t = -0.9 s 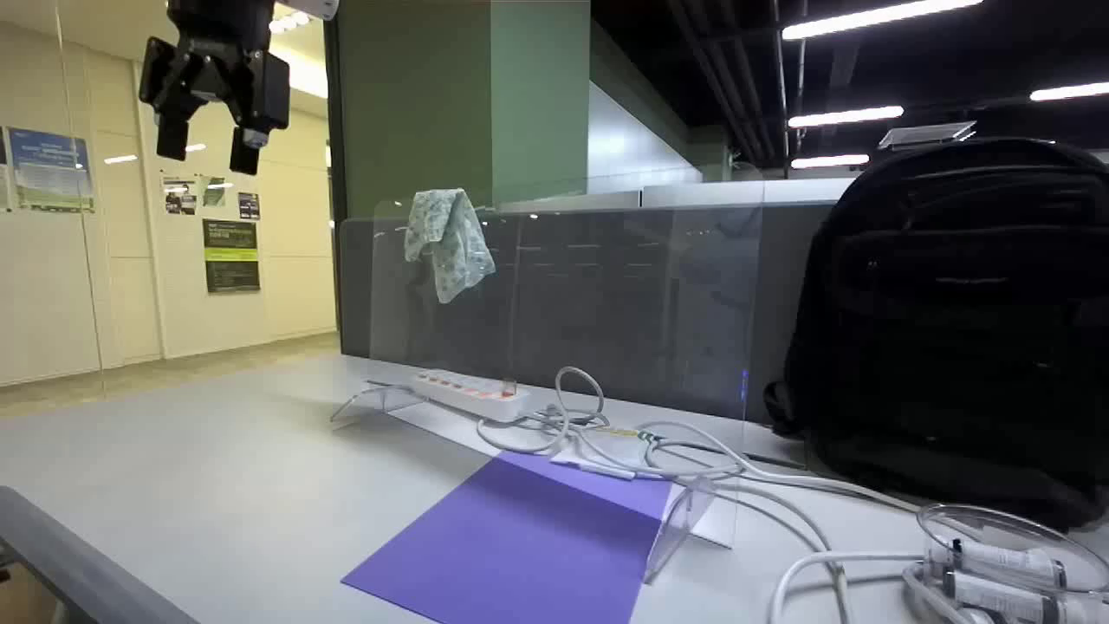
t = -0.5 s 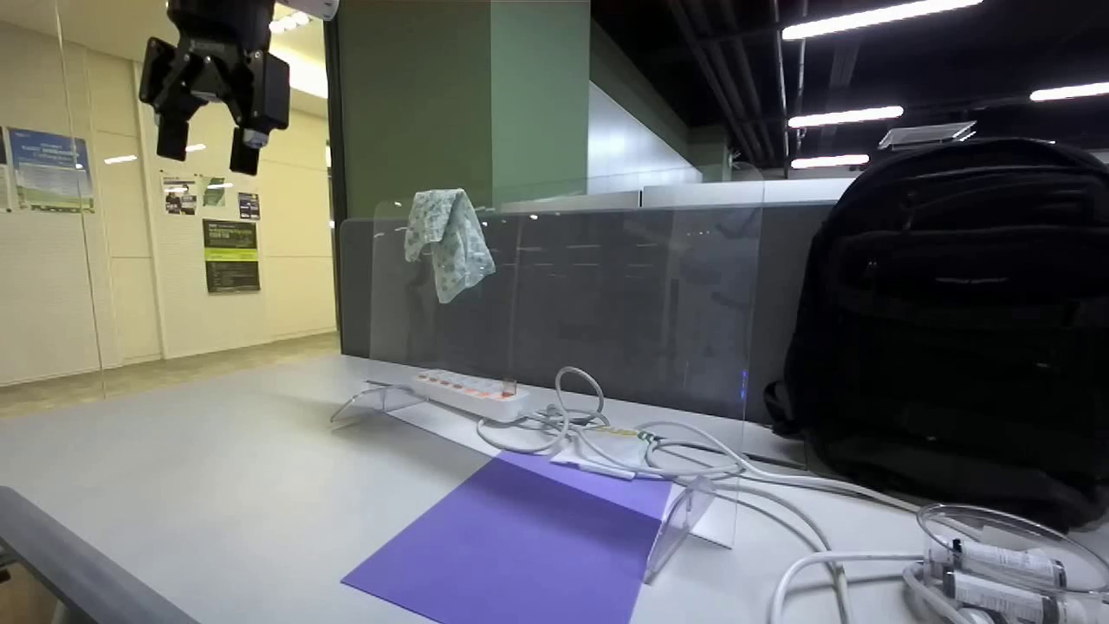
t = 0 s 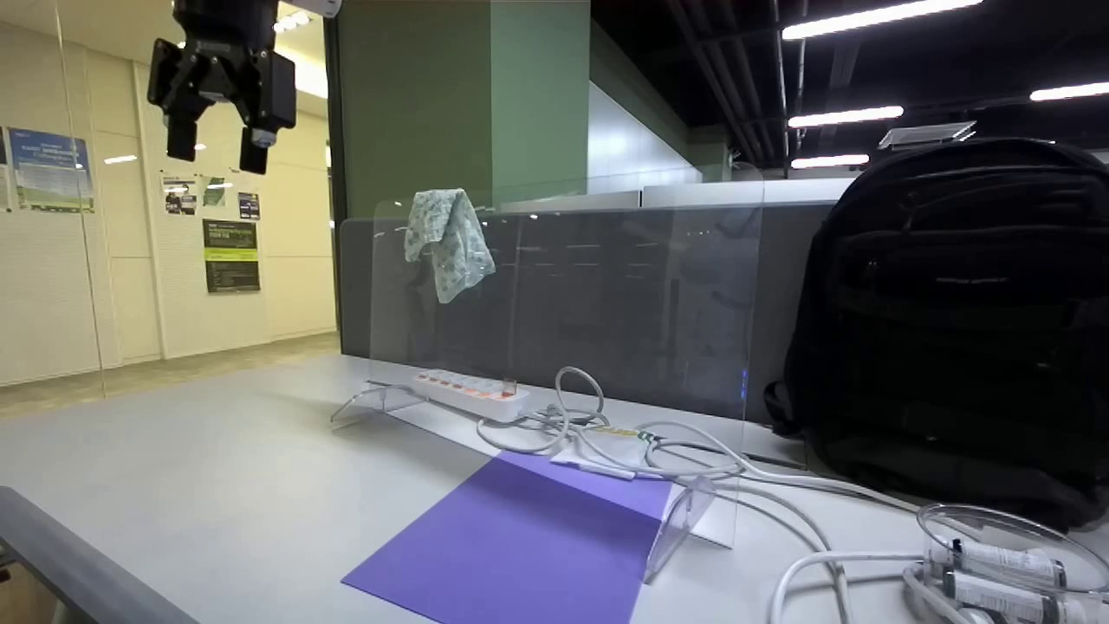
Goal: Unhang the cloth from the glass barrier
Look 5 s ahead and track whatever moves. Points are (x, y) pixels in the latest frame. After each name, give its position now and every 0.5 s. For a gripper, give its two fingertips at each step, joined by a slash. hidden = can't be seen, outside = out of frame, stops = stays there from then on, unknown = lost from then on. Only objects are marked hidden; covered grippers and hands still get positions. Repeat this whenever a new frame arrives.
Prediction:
green floral cloth: (450, 243) (450, 243) (450, 243) (450, 243) (450, 243) (450, 243) (450, 243) (450, 243) (450, 243) (441, 237) (416, 254)
gripper: (256, 172)/(188, 160) (378, 153)/(322, 161) (437, 146)/(390, 154) (443, 165)/(395, 164) (457, 166)/(410, 166) (478, 187)/(430, 187) (459, 202)/(412, 201) (453, 214)/(426, 213) (438, 217)/(436, 217) (399, 248)/(399, 248) (374, 286)/(373, 285)

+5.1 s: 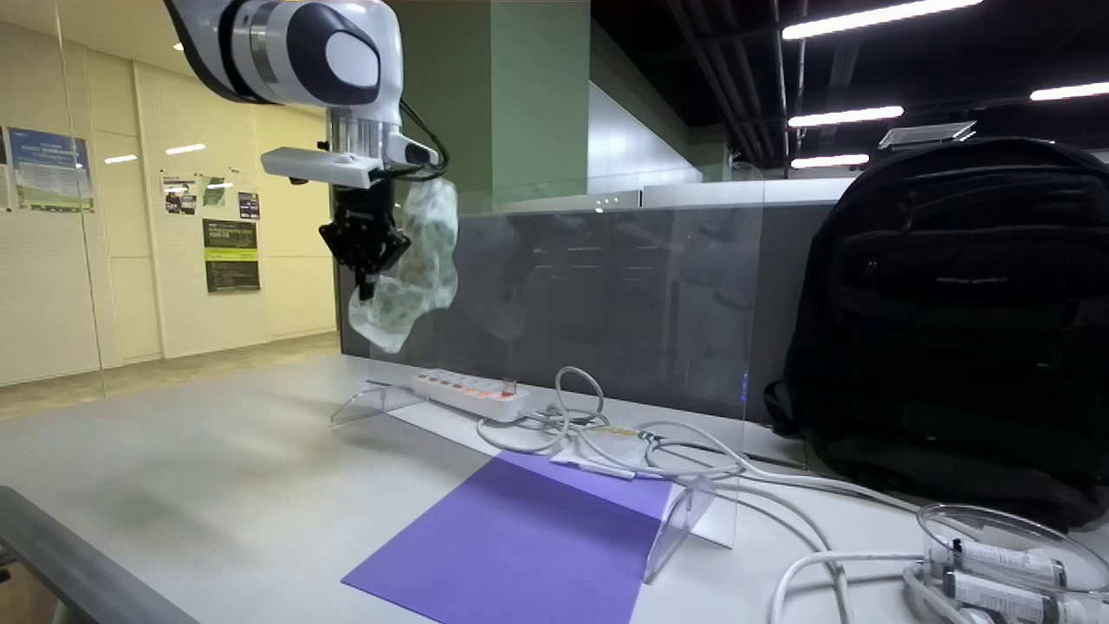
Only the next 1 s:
green floral cloth: (407, 269) (335, 443) (347, 477)
gripper: (366, 298)/(366, 298) (341, 338)/(340, 338) (349, 347)/(332, 343)

